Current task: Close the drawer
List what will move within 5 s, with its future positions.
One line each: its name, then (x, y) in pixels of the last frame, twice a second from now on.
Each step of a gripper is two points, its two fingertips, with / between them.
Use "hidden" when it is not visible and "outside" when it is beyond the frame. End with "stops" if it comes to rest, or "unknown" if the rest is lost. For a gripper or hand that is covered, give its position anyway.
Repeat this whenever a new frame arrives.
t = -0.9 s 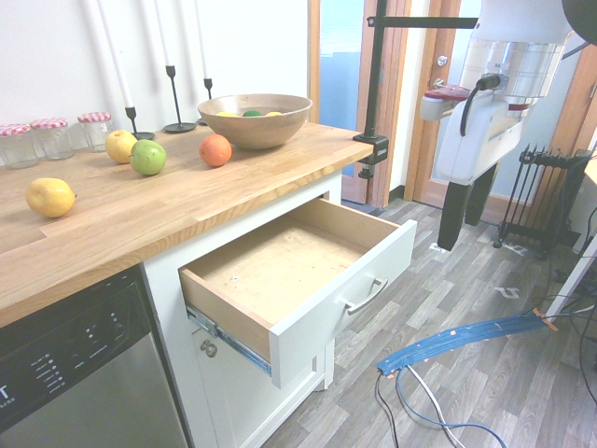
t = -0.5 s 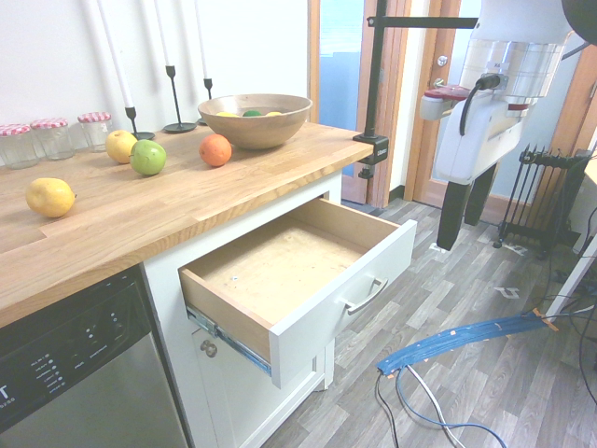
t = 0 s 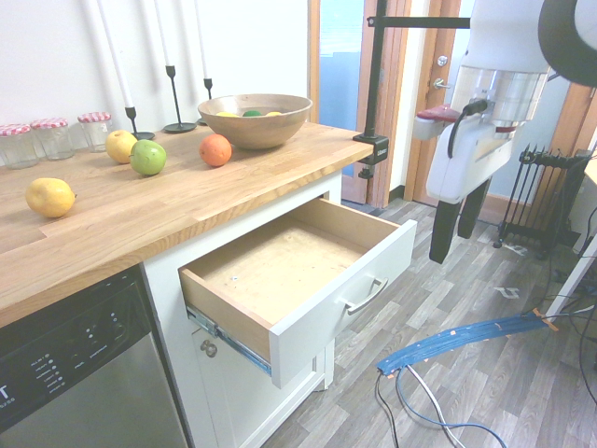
robot gripper: (436, 261)/(464, 237) (430, 295)/(456, 269) (429, 327)/(452, 301) (409, 331)/(431, 305) (388, 332)/(410, 307) (390, 332)/(412, 308) (390, 329)/(408, 310) (389, 325)/(401, 313) (388, 320)/(394, 317) (382, 316)/(388, 313) (375, 314)/(381, 312)

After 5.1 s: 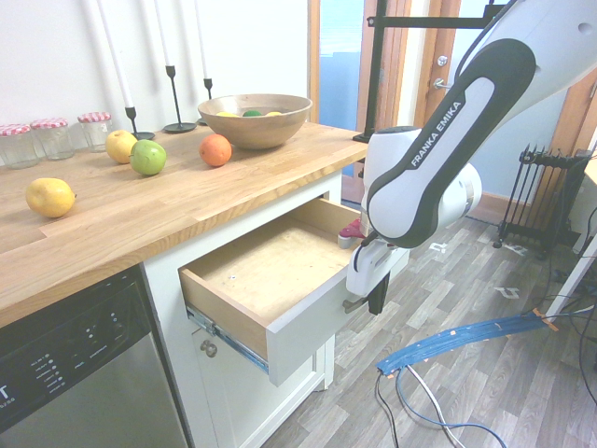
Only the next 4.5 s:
white wooden drawer: (296, 280) (288, 276) (274, 269) (263, 262) (254, 257) (248, 253) stops
robot gripper: (374, 314)/(380, 312) (365, 306)/(370, 304) (346, 296)/(352, 294) (331, 281)/(337, 279) (320, 272)/(326, 271) (313, 267)/(319, 266) (310, 265)/(317, 264) (310, 266)/(317, 263) (304, 272)/(316, 264) (306, 279)/(328, 263)

